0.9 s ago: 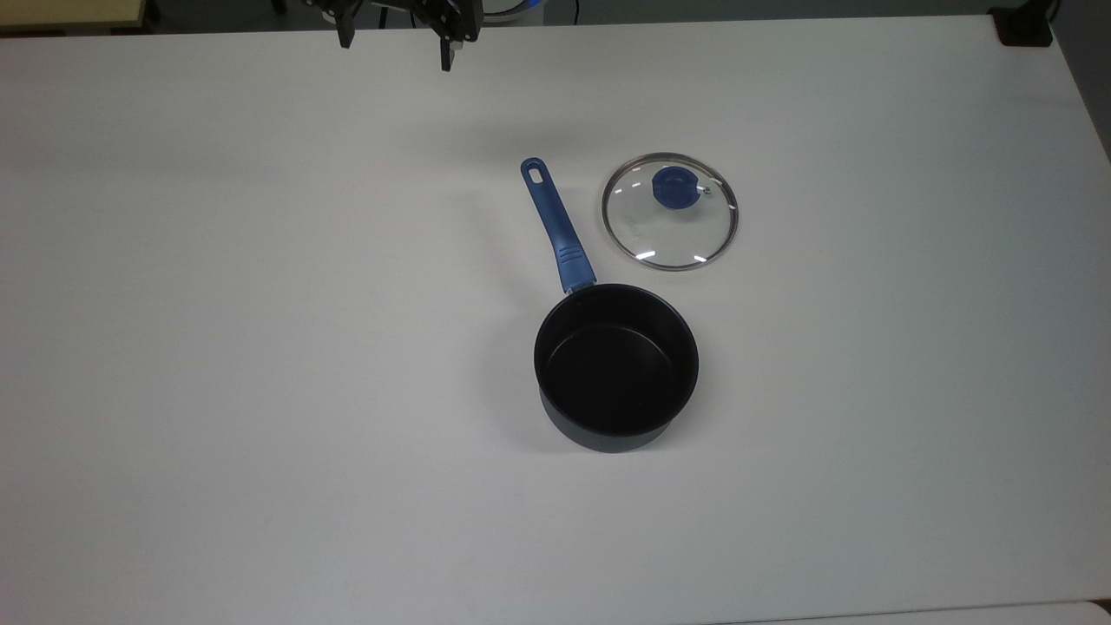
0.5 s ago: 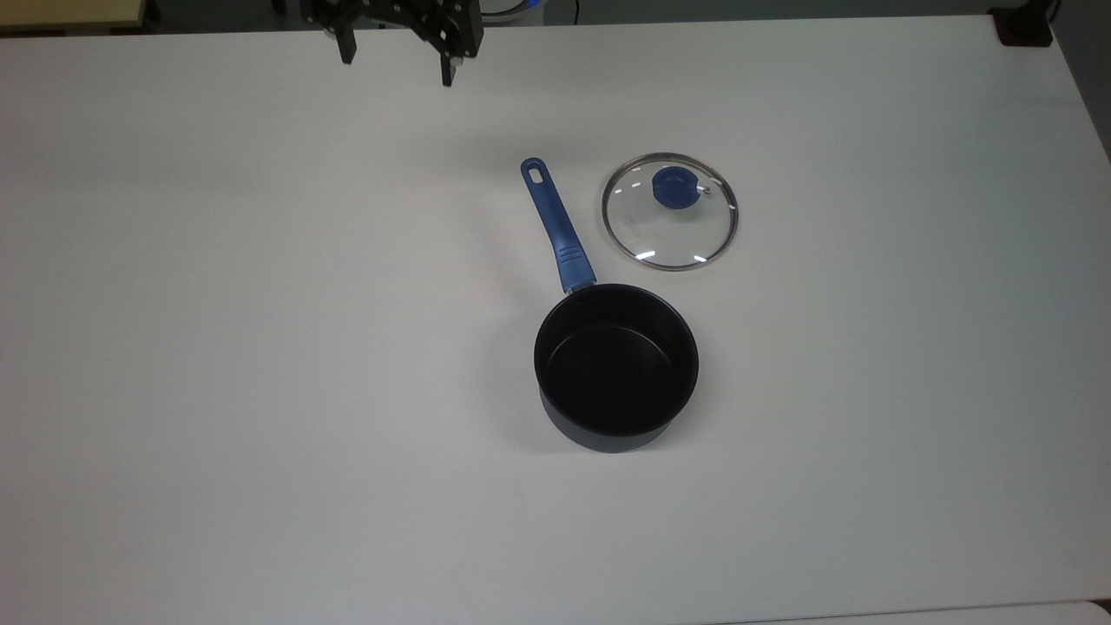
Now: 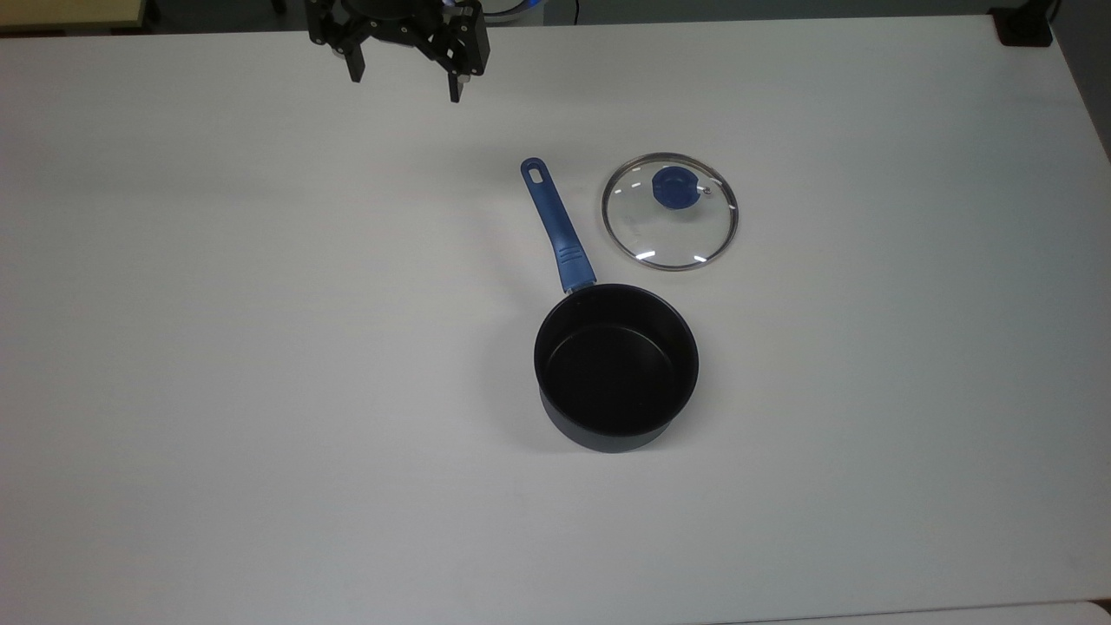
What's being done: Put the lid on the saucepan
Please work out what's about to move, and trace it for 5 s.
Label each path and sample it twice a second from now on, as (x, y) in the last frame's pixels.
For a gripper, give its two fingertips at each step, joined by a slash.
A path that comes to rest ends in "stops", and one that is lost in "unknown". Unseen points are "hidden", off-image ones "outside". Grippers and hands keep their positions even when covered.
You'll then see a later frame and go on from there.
glass lid with blue knob: (670, 210) (670, 210) (670, 210) (670, 210) (671, 209) (682, 207) (685, 207) (615, 271) (608, 331) (615, 350) (626, 345)
gripper: (364, 75)/(453, 93) (537, 83)/(628, 82) (666, 165)/(743, 158) (645, 178)/(712, 173) (649, 197)/(706, 191) (666, 195)/(711, 191) (666, 185)/(719, 183) (586, 245)/(641, 251) (583, 307)/(636, 318) (589, 330)/(641, 341) (607, 326)/(660, 336)

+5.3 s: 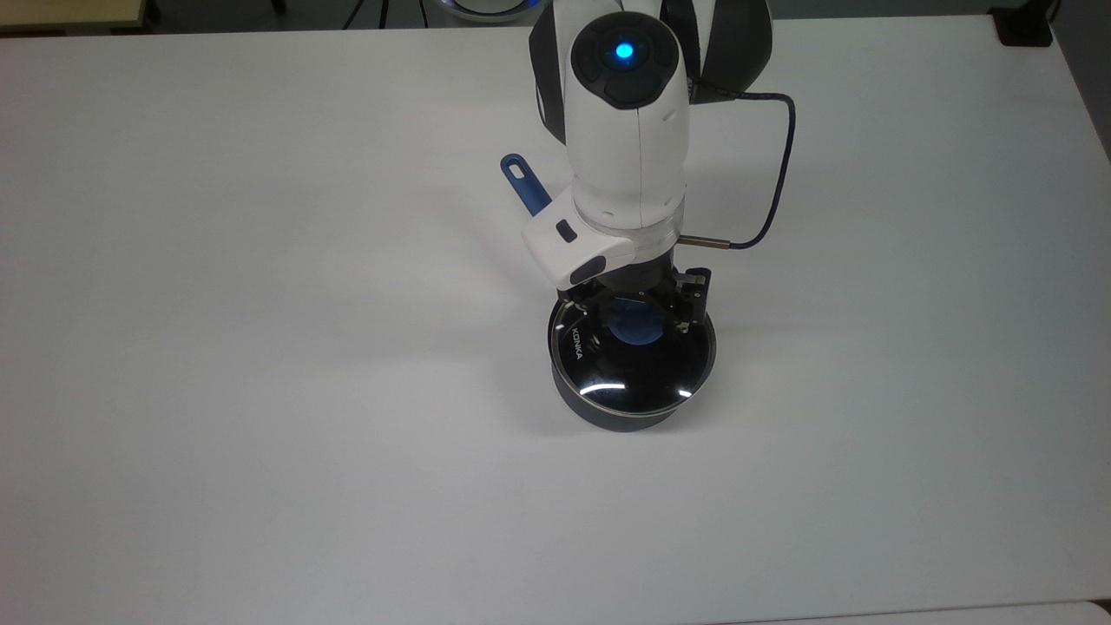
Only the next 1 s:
gripper: (600, 319)/(670, 332) (587, 305)/(670, 321) (561, 198)/(651, 206)

